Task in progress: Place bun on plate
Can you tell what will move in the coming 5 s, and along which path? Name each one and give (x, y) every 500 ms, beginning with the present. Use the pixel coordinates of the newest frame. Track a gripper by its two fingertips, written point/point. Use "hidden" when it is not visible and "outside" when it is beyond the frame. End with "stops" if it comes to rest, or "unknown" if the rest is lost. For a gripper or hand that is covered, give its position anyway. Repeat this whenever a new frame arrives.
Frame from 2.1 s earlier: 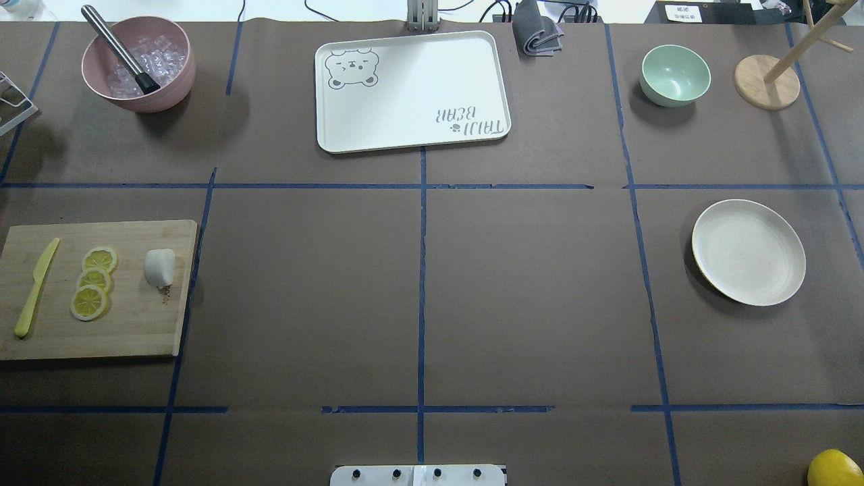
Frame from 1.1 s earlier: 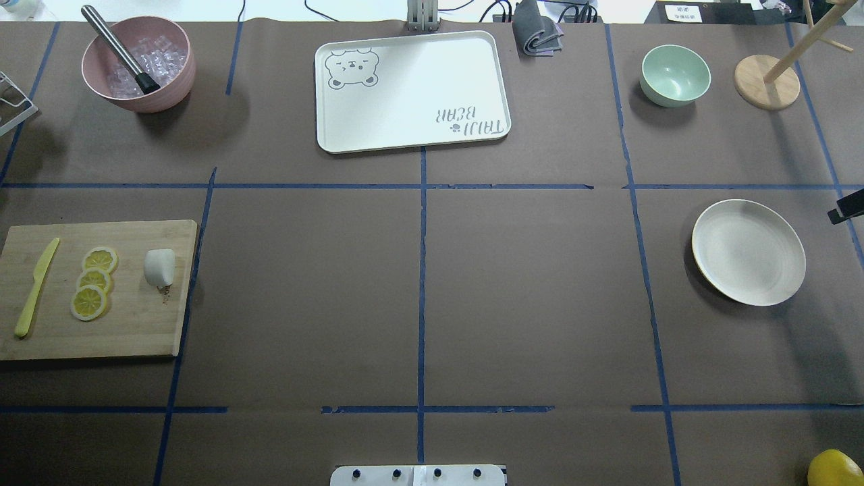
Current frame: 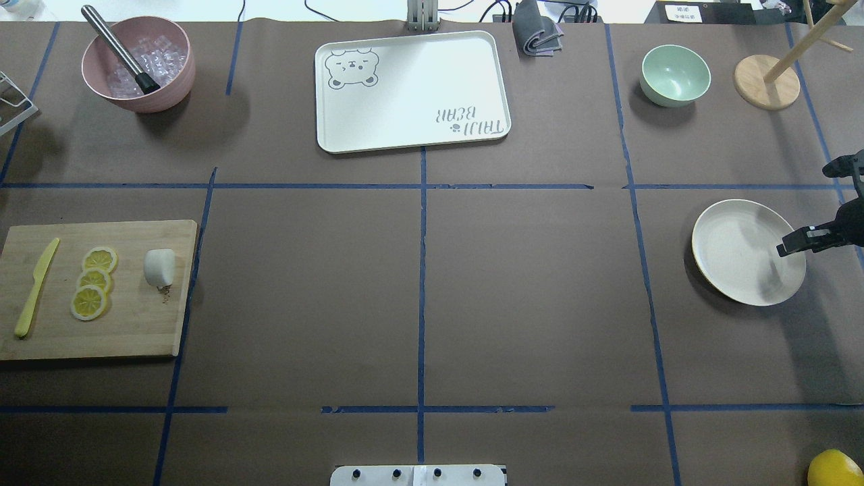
round white plate: (748, 252) (744, 257) (720, 246) (599, 208) (475, 216) (424, 240) (414, 253) stops
robot's right gripper: (779, 251)/(810, 247) (787, 250)/(792, 250) (772, 238)/(775, 238) (659, 209)/(661, 210) (518, 221)/(520, 222) (472, 249)/(474, 249) (467, 259)/(481, 261) (500, 211)/(544, 217) (635, 162)/(687, 155) (863, 168)/outside outside

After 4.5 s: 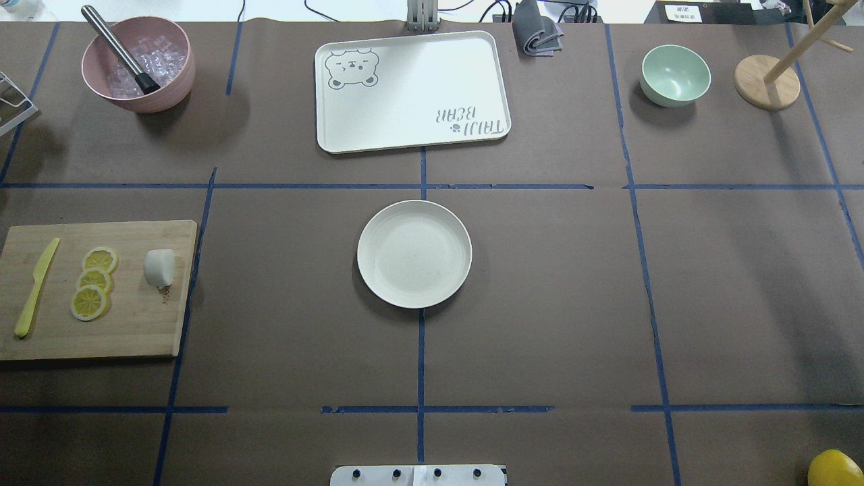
white bun: (159, 267) (159, 267) (159, 267) (159, 267) (159, 267) (159, 267) (159, 267) (189, 259) (277, 251) (393, 261) (421, 269)
robot's left gripper: outside outside outside (49, 227)/(98, 233) (107, 254)/(159, 257) (131, 262)/(180, 267) (149, 266)/(178, 269) (168, 261)/(181, 262) (268, 250)/(283, 250) (397, 261)/(412, 259) (414, 269)/(430, 267)

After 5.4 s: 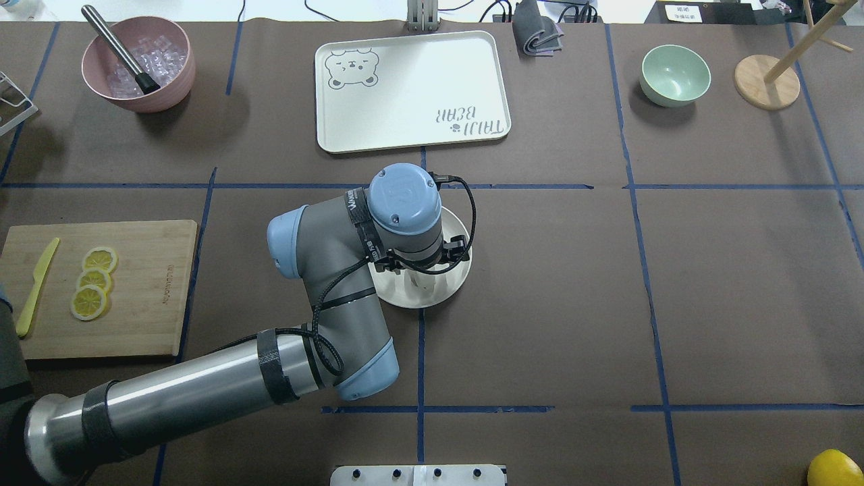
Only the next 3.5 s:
robot's left gripper: (399, 266)/(446, 261) (331, 242)/(383, 238) (118, 207)/(171, 216) outside outside outside outside outside

